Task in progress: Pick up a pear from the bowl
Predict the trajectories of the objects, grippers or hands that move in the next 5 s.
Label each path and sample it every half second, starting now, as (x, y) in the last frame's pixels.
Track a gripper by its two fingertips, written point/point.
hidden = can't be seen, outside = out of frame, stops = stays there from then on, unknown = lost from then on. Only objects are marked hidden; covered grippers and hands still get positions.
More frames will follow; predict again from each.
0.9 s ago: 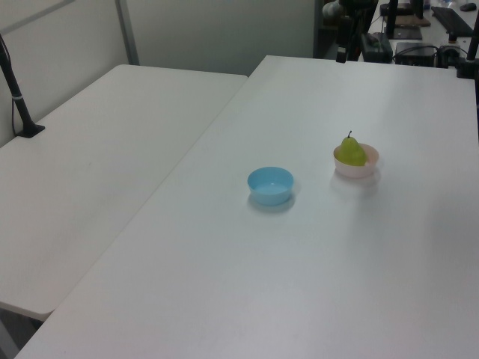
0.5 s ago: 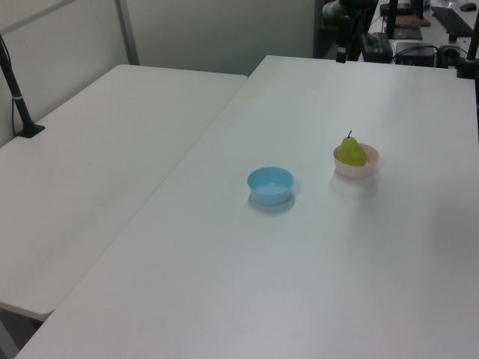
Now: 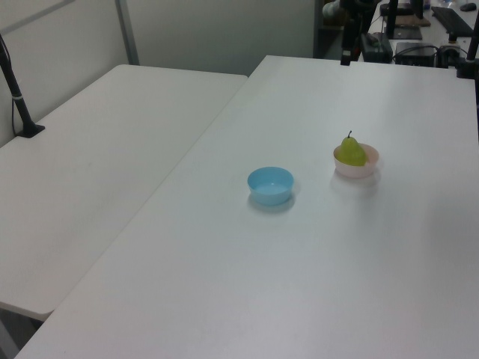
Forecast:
green pear: (351, 153) (351, 153) (351, 153) (351, 153) (349, 153) (351, 141) (352, 112) (354, 74) (352, 88) (347, 104) (345, 109)
gripper: (349, 55)/(345, 67) (352, 94)/(354, 111) (353, 126)/(355, 144) (351, 140)/(354, 155) (348, 144)/(350, 153) (349, 137)/(351, 147) (352, 100)/(353, 109) (355, 59)/(357, 67) (353, 78)/(353, 84) (348, 96)/(347, 102) (347, 99)/(347, 105)

